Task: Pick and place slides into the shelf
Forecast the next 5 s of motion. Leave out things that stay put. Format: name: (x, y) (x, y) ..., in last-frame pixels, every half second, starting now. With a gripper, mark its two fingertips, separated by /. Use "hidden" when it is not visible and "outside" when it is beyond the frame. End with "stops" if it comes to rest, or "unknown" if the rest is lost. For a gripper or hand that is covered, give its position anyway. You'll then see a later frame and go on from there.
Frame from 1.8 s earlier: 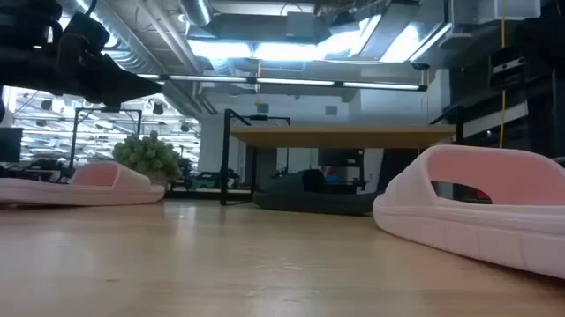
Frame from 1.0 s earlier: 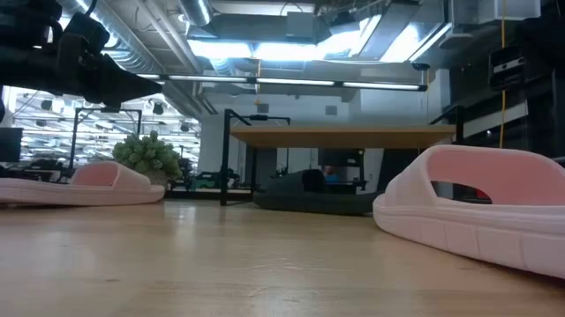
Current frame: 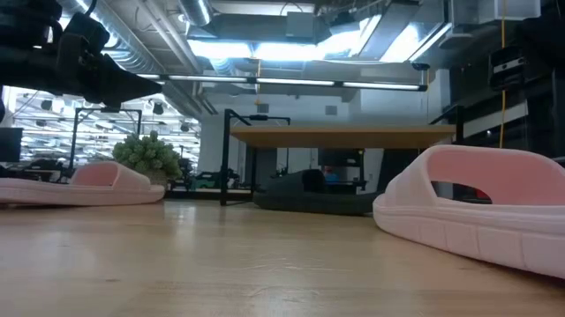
robot's left gripper: (162, 90)/(162, 90) (162, 90)/(162, 90) (162, 90)/(162, 90) (162, 90)/(162, 90) (162, 90)/(162, 90) (162, 90)/(162, 90) (162, 90)/(162, 90) (162, 90)/(162, 90) (147, 61)/(147, 61) (160, 49)/(160, 49) (185, 60)/(185, 60)
robot's right gripper: (530, 23)/(521, 27) (530, 23)/(521, 27) (530, 23)/(521, 27) (530, 23)/(521, 27) (530, 23)/(521, 27) (530, 23)/(521, 26) (530, 22)/(521, 26) (530, 22)/(521, 26) (518, 28)/(510, 31) (492, 41)/(491, 41) (476, 31)/(476, 31)

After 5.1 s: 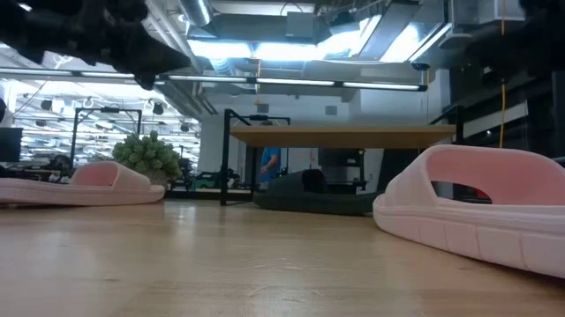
robot's left gripper: (193, 64)/(193, 64) (210, 60)/(210, 60) (173, 82)/(173, 82) (163, 103)/(163, 103) (163, 103)/(163, 103) (164, 104)/(164, 102) (154, 112)/(155, 109) (126, 126)/(123, 127) (109, 153)/(101, 160) (114, 158)/(108, 168) (114, 161)/(109, 168)
robot's right gripper: (466, 51)/(465, 51) (440, 23)/(440, 23) (431, 48)/(429, 49) (431, 48)/(429, 50) (431, 48)/(429, 50) (431, 48)/(429, 50) (431, 49)/(429, 51) (431, 49)/(429, 51) (428, 63)/(426, 65) (427, 66)/(426, 68) (428, 70)/(427, 71)

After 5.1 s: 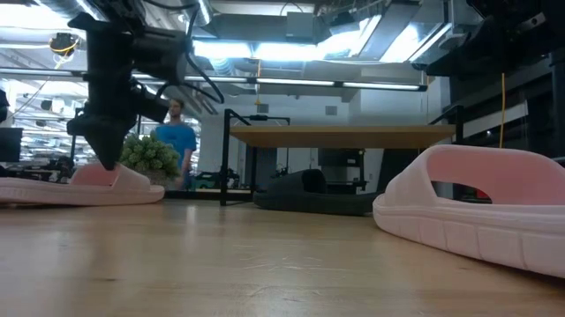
pink slide sandal: (83, 188) (87, 188) (112, 183) (146, 153) (175, 75) (248, 28) (265, 32) (279, 52) (281, 71) (273, 88) (265, 106)
robot's left gripper: (115, 164)/(110, 169) (119, 168)/(119, 168) (146, 159)/(146, 159) (170, 131)/(170, 131) (211, 61)/(211, 61) (256, 15)/(256, 15) (267, 17)/(267, 17) (284, 40)/(284, 40) (283, 70)/(283, 70) (280, 89)/(280, 89) (269, 93)/(269, 93)
robot's right gripper: (429, 70)/(427, 71) (429, 71)/(427, 73) (429, 71)/(427, 73) (430, 73)/(428, 74) (430, 74)/(428, 75) (430, 74)/(428, 75) (430, 74)/(428, 75) (430, 74)/(428, 75) (432, 78)/(430, 79) (433, 83)/(432, 84) (433, 83)/(432, 84)

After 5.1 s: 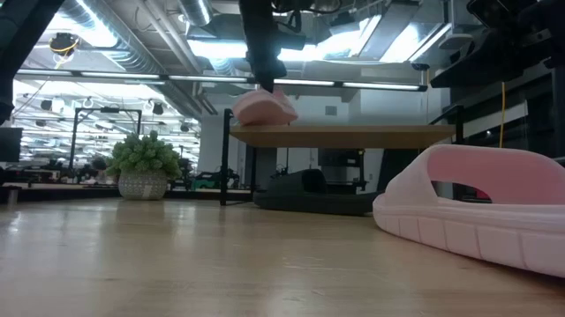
pink slide sandal: (264, 109) (258, 111) (253, 113) stops
robot's left gripper: (269, 93)/(269, 93) (269, 105)/(269, 105) (268, 108)/(268, 108) (269, 108)/(269, 108) (268, 109)/(268, 109) (268, 107)/(269, 111) (270, 105)/(271, 111) (269, 97)/(270, 104) (269, 73)/(269, 80) (273, 40)/(275, 43) (277, 62)/(277, 62)
robot's right gripper: (433, 83)/(432, 84) (433, 82)/(431, 83) (433, 83)/(432, 84) (433, 83)/(432, 84) (433, 83)/(432, 84) (433, 83)/(432, 84) (434, 85)/(432, 86) (434, 85)/(433, 86) (435, 86)/(433, 87) (438, 94)/(436, 94) (443, 94)/(440, 95)

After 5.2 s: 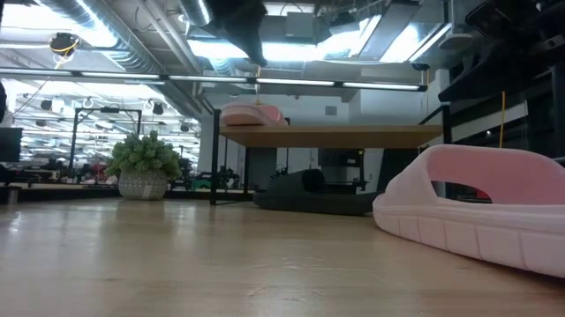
robot's left gripper: (264, 66)/(264, 66) (245, 71)/(245, 71) (236, 77)/(236, 77) (240, 56)/(240, 56) (242, 52)/(242, 52) (242, 52)/(242, 52) (244, 57)/(244, 57) (242, 68)/(242, 68) stops
robot's right gripper: (442, 98)/(440, 99) (432, 76)/(429, 78) (442, 50)/(441, 50) (497, 11)/(497, 12) (519, 8)/(519, 8) (513, 7)/(513, 7) (494, 64)/(492, 65) (511, 79)/(509, 80) (551, 67)/(550, 68) (519, 99)/(499, 101) (517, 133)/(486, 127)

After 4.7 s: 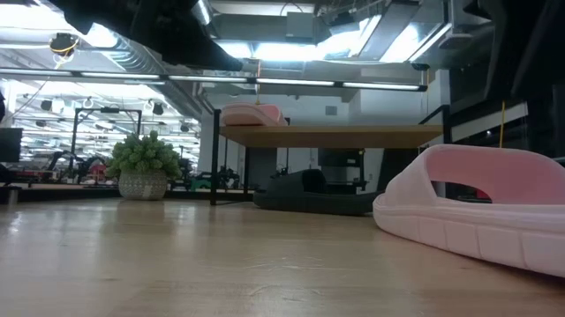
pink slide sandal: (486, 210) (486, 210) (486, 210) (486, 210) (486, 210) (485, 204) (486, 203) (488, 151) (490, 100) (459, 53) (405, 25)
robot's right gripper: (523, 100)/(496, 102) (501, 150)/(476, 140) (494, 159)/(471, 149) (496, 169)/(472, 157) (486, 175)/(467, 162) (468, 168)/(466, 166) (469, 167)/(468, 166) (470, 154)/(469, 153) (463, 86)/(462, 86) (448, 36)/(447, 36) outside

